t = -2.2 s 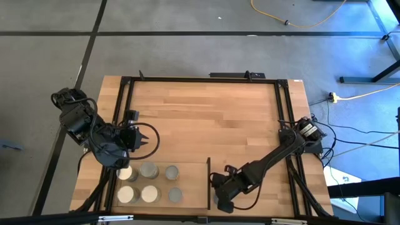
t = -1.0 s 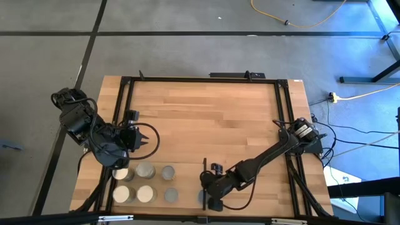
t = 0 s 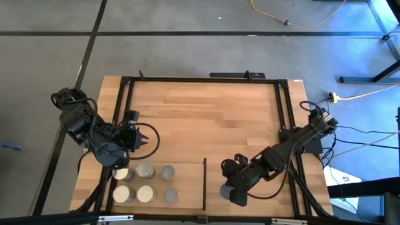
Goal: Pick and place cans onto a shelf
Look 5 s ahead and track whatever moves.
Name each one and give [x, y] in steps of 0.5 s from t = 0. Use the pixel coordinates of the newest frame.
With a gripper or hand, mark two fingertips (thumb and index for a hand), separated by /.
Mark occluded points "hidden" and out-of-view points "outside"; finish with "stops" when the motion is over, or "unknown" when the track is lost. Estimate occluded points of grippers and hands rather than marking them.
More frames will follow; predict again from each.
short grey-lidded can: [227, 191] [208, 162] [192, 142] [190, 141] [186, 151] [185, 169] [187, 176] stops
robot's left gripper: [148, 140]/[148, 143] [149, 140]/[148, 143] [163, 152]/[161, 154] [176, 144]/[175, 145] [170, 147]/[168, 149] [159, 144]/[158, 146] [157, 147]/[156, 149] [157, 147]/[156, 149] [156, 148]/[155, 150] [155, 150]/[154, 153] [153, 153]/[152, 156]
robot's right gripper: [226, 185]/[226, 184] [209, 157]/[209, 157] [192, 135]/[192, 135] [191, 131]/[191, 130] [184, 143]/[184, 143] [183, 163]/[183, 163] [186, 171]/[186, 170] [187, 172]/[187, 171] [187, 172]/[187, 171] [186, 173]/[186, 170] [179, 168]/[179, 166]

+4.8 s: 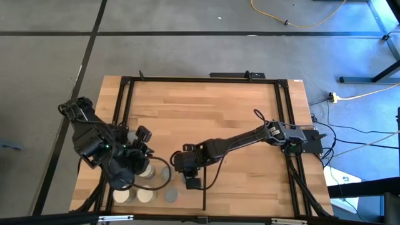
short grey-lidded can: [188, 178] [188, 178] [188, 178] [188, 178] [188, 178] [188, 178] hidden hidden hidden hidden [188, 193]
robot's left gripper: [154, 152]/[152, 154] [152, 154]/[151, 157] [168, 163]/[168, 164] [186, 172]/[186, 172] [187, 174]/[187, 174] [192, 182]/[192, 182] [190, 180]/[190, 180] [187, 184]/[187, 184] [188, 182]/[188, 182] [189, 189]/[189, 189] [189, 196]/[189, 196]
robot's right gripper: [184, 173]/[183, 170] [181, 156]/[181, 156] [200, 129]/[200, 129] [214, 119]/[214, 119] [216, 119]/[216, 119] stops

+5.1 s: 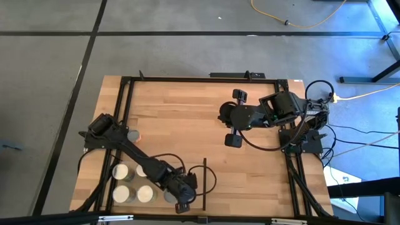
robot's left gripper: [190, 195]/[190, 195] [187, 173]/[187, 173] [173, 148]/[173, 148] [146, 133]/[146, 133] [131, 138]/[133, 138] [137, 140]/[140, 140] [137, 135]/[140, 135] [138, 133]/[140, 133] [135, 135]/[137, 134] [136, 136]/[138, 135] [139, 135]/[141, 134]
robot's right gripper: [218, 118]/[218, 118] [218, 118]/[218, 118] [225, 117]/[225, 116] [230, 114]/[230, 114] [230, 105]/[230, 104] [233, 91]/[233, 91] [235, 83]/[235, 82] [236, 78]/[236, 77] [240, 73]/[240, 73] [243, 70]/[243, 70] [243, 70]/[243, 70]

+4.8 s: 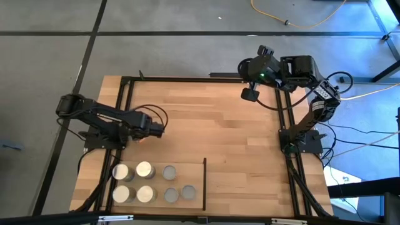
human hand on the left: outside outside outside [59, 7]/[65, 9] [7, 95]/[15, 97] outside outside outside outside outside outside
robot's left gripper: [137, 135]/[139, 135] [140, 135]/[142, 134] [141, 135]/[143, 135] [141, 136]/[142, 136] [145, 138]/[145, 138] [159, 136]/[159, 136] [173, 134]/[173, 134] [179, 159]/[179, 159] [187, 175]/[187, 175] stops
robot's right gripper: [243, 70]/[243, 70] [243, 70]/[243, 70] [243, 70]/[243, 70] [243, 70]/[243, 70] [243, 70]/[243, 70] [243, 70]/[243, 70] [240, 76]/[240, 76] [237, 83]/[237, 82] [235, 85]/[235, 85] stops

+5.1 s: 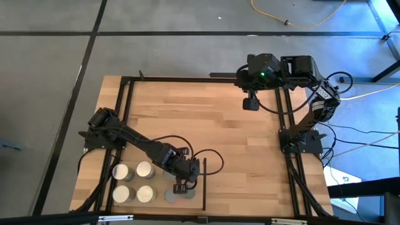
robot's left gripper: [189, 174]/[189, 174] [192, 180]/[192, 180] [192, 180]/[192, 181] [193, 179]/[192, 181] [195, 172]/[195, 174] [189, 146]/[189, 148] [163, 121]/[163, 121] [134, 104]/[134, 104] [116, 88]/[116, 88] [107, 80]/[107, 80] [110, 87]/[110, 87]
robot's right gripper: [235, 85]/[235, 85] [235, 85]/[235, 85] [235, 85]/[235, 85] [233, 91]/[233, 91] [236, 117]/[236, 116] [257, 116]/[256, 115] [280, 107]/[279, 107] [279, 105]/[279, 105] [291, 103]/[291, 103] [307, 98]/[307, 98] [306, 101]/[306, 101]

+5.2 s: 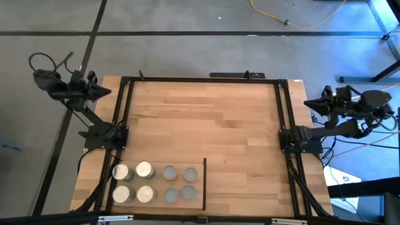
robot's left gripper: [112, 92]/[112, 92] [119, 105]/[119, 105] [133, 126]/[133, 126] [145, 139]/[145, 139] [149, 145]/[149, 145] [151, 149]/[151, 149] stops
robot's right gripper: [303, 103]/[303, 102] [287, 112]/[287, 112] [267, 123]/[267, 123] [253, 133]/[253, 132] [251, 134]/[251, 134] stops

